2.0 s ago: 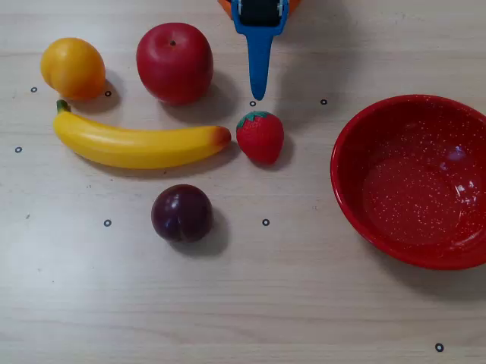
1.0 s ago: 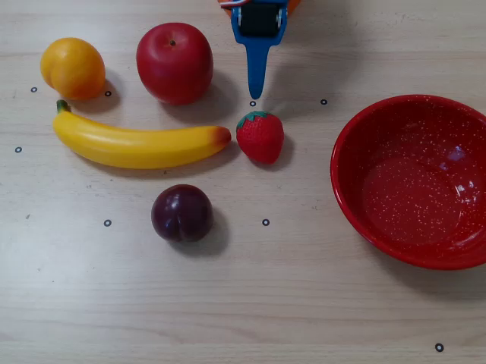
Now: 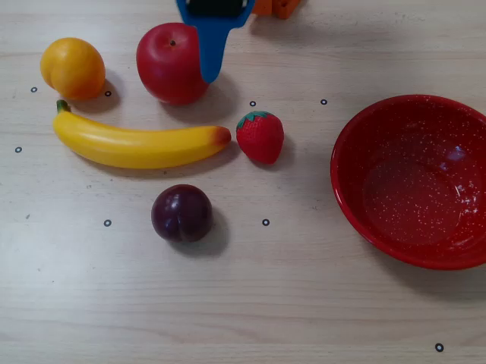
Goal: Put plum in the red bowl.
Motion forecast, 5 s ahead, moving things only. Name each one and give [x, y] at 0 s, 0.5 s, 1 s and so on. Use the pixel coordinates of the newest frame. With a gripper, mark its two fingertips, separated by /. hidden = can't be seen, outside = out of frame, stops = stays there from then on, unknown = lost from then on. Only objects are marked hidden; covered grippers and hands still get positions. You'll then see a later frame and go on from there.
blue gripper: [209, 80]/[215, 47] [206, 151]/[204, 96] [202, 222]/[193, 144] [200, 281]/[184, 184] [202, 292]/[186, 192] [192, 292]/[182, 192] [179, 289]/[176, 189] [174, 287]/[174, 187] [173, 283]/[174, 187] [174, 275]/[174, 187] [175, 264]/[174, 186]

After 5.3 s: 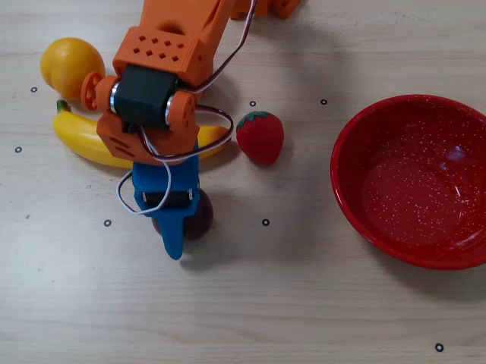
dark purple plum: [183, 212] [183, 212] [185, 208] [179, 179] [198, 103] [333, 76] [418, 100] [413, 146] [422, 174] [447, 185] [455, 188]
blue gripper: [175, 257]/[174, 186] [176, 256]/[174, 185] [178, 251]/[176, 182] [171, 225]/[172, 152] [186, 153]/[189, 82] [346, 121]/[306, 72] [451, 139]/[383, 105] [459, 162]/[386, 126] [415, 158]/[362, 129] [340, 138]/[322, 124] [280, 119]/[278, 113]

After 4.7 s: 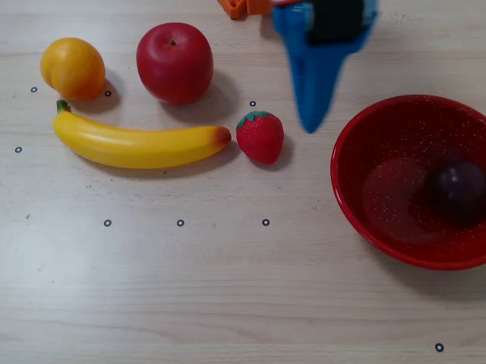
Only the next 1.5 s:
blue gripper: [311, 130]/[307, 122] [260, 112]/[259, 106] [248, 110]/[249, 105] [250, 103]/[250, 98]

